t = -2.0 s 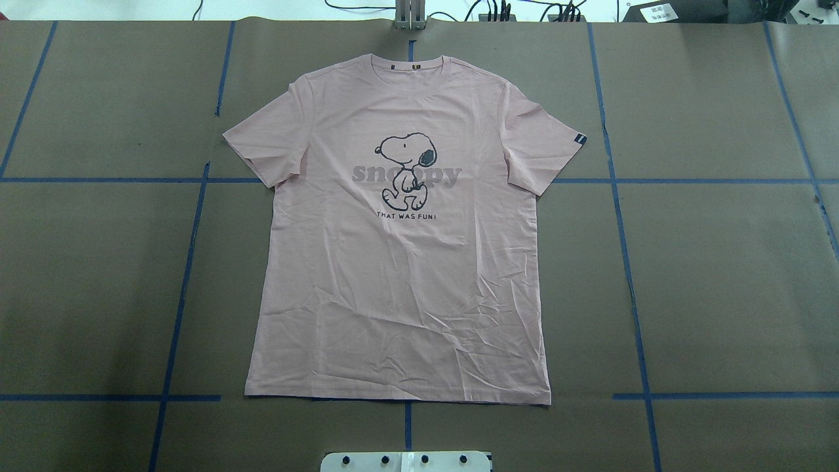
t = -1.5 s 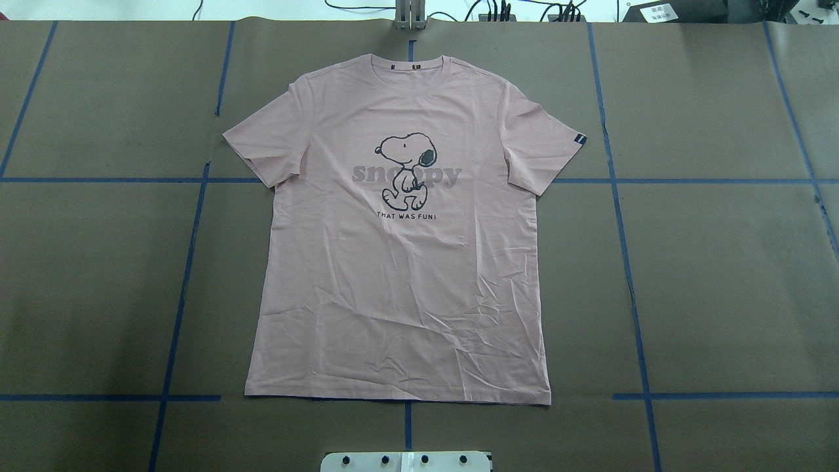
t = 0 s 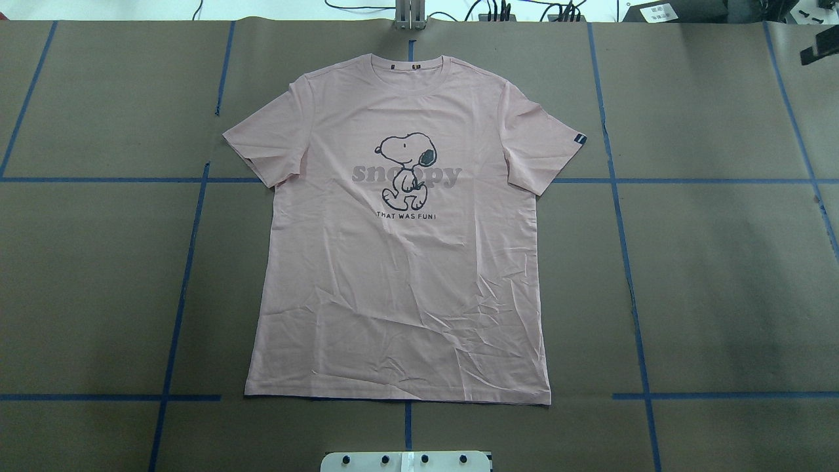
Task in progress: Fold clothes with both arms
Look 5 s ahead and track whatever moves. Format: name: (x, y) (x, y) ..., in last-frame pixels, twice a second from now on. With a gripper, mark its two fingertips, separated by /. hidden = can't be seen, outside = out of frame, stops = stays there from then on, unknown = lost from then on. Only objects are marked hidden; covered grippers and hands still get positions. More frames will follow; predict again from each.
robot's left gripper: outside outside/(8, 63) outside/(27, 76) stops
robot's right gripper: (800, 59)/outside (668, 63)/(716, 63) (587, 95)/(624, 97) (569, 124)/(599, 125) (572, 133)/(601, 134) (570, 136)/(597, 137) (570, 139)/(594, 140) (578, 138)/(580, 138) (548, 118)/(549, 118) (483, 121)/(484, 121) (460, 127)/(475, 129)

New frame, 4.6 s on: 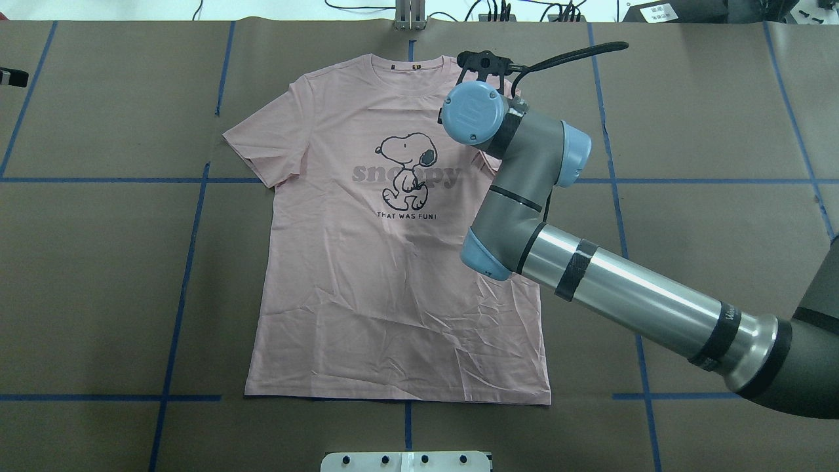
robot's left gripper: outside/(27, 80) outside/(29, 80) (53, 72)/(94, 88) (150, 89)/(185, 91) (203, 110)/(231, 111) (218, 128)/(238, 128) (221, 130)/(239, 131) (228, 135)/(238, 135) (233, 135)/(234, 135) (250, 123)/(250, 123) (296, 106)/(296, 106)
robot's right gripper: (475, 125)/(476, 126) (454, 122)/(481, 125) (500, 88)/(548, 87) (647, 70)/(695, 60) (700, 74)/(747, 63) stops

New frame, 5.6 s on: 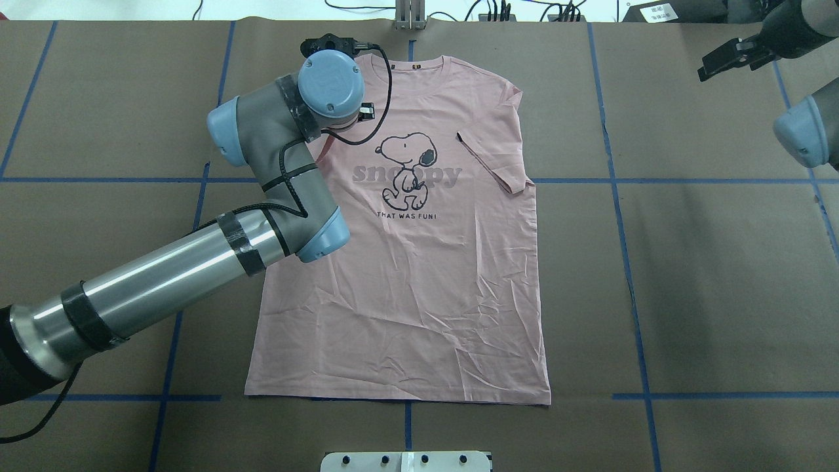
robot's left gripper: (339, 121)/(339, 121) (330, 119)/(356, 120) (306, 137)/(356, 139) (297, 209)/(348, 214) (286, 287)/(337, 290) (266, 354)/(297, 353) (243, 372)/(269, 371) (237, 377)/(261, 376) (241, 386)/(262, 385) (248, 389)/(260, 389) (256, 388)/(257, 388)
robot's right gripper: (703, 76)/(750, 65) (690, 75)/(738, 67) (633, 108)/(682, 110) (590, 225)/(642, 230) (545, 321)/(596, 328) (528, 365)/(574, 370) (525, 373)/(571, 378) (523, 378)/(569, 382) (522, 382)/(568, 386) stops

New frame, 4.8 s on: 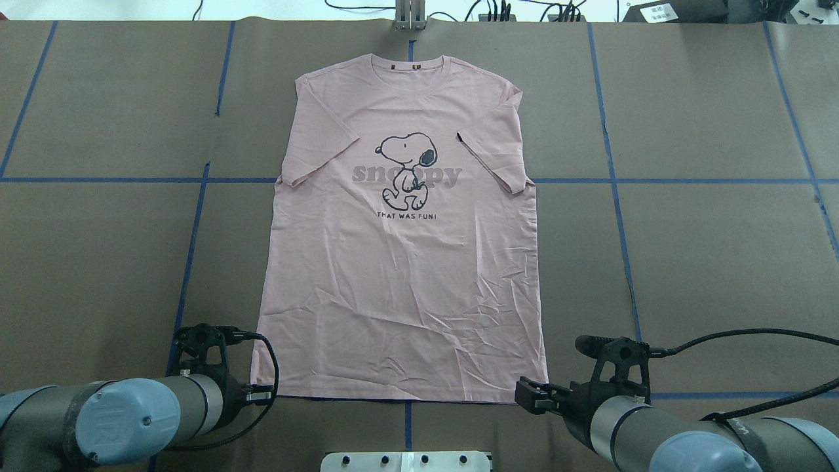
pink Snoopy T-shirt: (402, 237) (402, 237) (402, 237) (402, 237) (402, 237) (404, 240) (405, 276) (401, 292) (398, 238) (397, 224) (394, 216)
robot's left gripper: (255, 388)/(256, 388) (258, 388)/(259, 388) (260, 388)/(260, 388) (259, 389)/(260, 389) (259, 389)/(260, 389) (265, 390)/(266, 390) (231, 418)/(232, 418) (237, 349)/(238, 350) (249, 207)/(250, 207) (261, 151)/(262, 151) (258, 140)/(259, 140)
robot's right gripper: (522, 383)/(568, 388) (524, 397)/(558, 403) (535, 403)/(557, 408) (538, 403)/(557, 408) (546, 400)/(546, 400) (548, 388)/(548, 388) (588, 406)/(588, 406) (572, 365)/(572, 365) (535, 228)/(535, 228) (526, 156)/(526, 156) (513, 135)/(513, 135)

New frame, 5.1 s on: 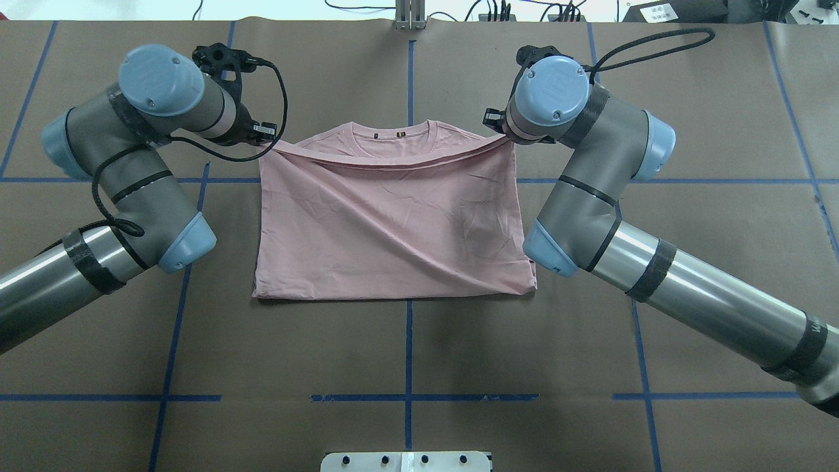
pink Snoopy T-shirt: (393, 215) (392, 213) (395, 211) (396, 210) (396, 210) (396, 209) (396, 208) (396, 208) (396, 208) (382, 203) (364, 195)
robot's left gripper: (257, 140)/(258, 140) (259, 148)/(259, 148) (265, 147)/(266, 148) (263, 147)/(269, 148) (238, 144)/(278, 152) (212, 181)/(260, 188) (245, 243)/(275, 243) (252, 263)/(279, 264) (254, 274)/(279, 276) (267, 280)/(268, 280) (242, 259)/(242, 259)
robot's right gripper: (514, 135)/(514, 135) (525, 132)/(525, 132) (530, 131)/(530, 131) (529, 132)/(530, 132) (513, 130)/(540, 133) (526, 137)/(574, 139) stops

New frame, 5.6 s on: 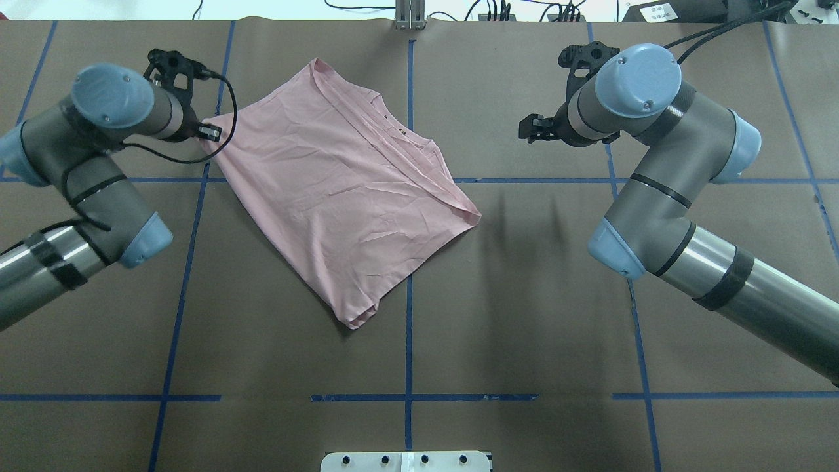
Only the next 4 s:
pink Snoopy T-shirt: (342, 186) (315, 166) (305, 159) stops
robot's left gripper: (203, 129)/(203, 130) (199, 70)/(199, 70) (178, 64)/(209, 75) (168, 63)/(210, 79) stops
robot's right gripper: (532, 139)/(580, 141) (534, 134)/(582, 138) (497, 124)/(542, 133) (422, 122)/(452, 130) (396, 140)/(420, 146) (394, 148)/(414, 152) (399, 155)/(416, 158) (405, 157)/(405, 158) (412, 165)/(413, 165)

